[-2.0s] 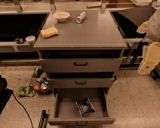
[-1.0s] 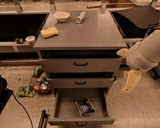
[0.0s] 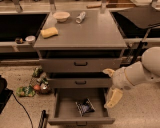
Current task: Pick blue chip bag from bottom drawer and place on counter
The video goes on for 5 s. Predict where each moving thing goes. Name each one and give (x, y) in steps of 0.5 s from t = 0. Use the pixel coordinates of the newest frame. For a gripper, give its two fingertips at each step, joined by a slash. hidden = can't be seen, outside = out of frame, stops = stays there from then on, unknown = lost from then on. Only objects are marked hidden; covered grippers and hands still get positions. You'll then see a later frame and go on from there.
robot gripper: (103, 72)/(105, 107) (96, 77)/(99, 109) (89, 85)/(91, 113) (87, 90)/(88, 117) (86, 90)/(88, 117) (85, 94)/(87, 117) (84, 96)/(86, 119) (84, 96)/(86, 119) (88, 96)/(90, 119) (89, 95)/(92, 116) (89, 95)/(93, 115)

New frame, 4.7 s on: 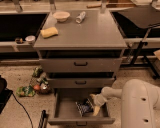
robot gripper: (90, 95)/(93, 115) (89, 94)/(92, 114) (88, 94)/(91, 113) (87, 93)/(91, 112) (86, 95)/(89, 113) (86, 96)/(89, 115) (85, 97)/(89, 115) (84, 99)/(88, 115) (84, 102)/(86, 113) (85, 103)/(87, 111) (86, 101)/(90, 109)

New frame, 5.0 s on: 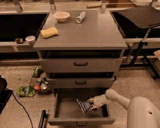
blue chip bag: (87, 105) (87, 105) (88, 102) (88, 104) (89, 105) (90, 105) (92, 102) (94, 99) (97, 93) (102, 84) (106, 77)
robot gripper: (86, 101)/(90, 109) (86, 101)/(90, 109) (87, 98)/(92, 105) (87, 100)/(93, 107) (87, 101)/(94, 107) (88, 101)/(94, 107) (90, 99)/(96, 104) (92, 96)/(97, 101) (95, 91)/(100, 95) (100, 82)/(104, 86) (103, 75)/(107, 78)

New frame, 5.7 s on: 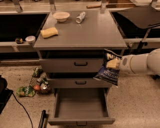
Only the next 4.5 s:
blue chip bag: (109, 69) (106, 56) (100, 40) (97, 30) (97, 24) (96, 21) (94, 20) (94, 21) (94, 23) (94, 24)
robot gripper: (106, 66)/(110, 70) (103, 54)/(107, 57) (96, 39)/(101, 41) (95, 29)/(100, 30) (95, 23)/(100, 25) (94, 19)/(99, 22) (92, 18)/(97, 22) (91, 18)/(97, 23) (90, 18)/(96, 24) (89, 17)/(96, 25)

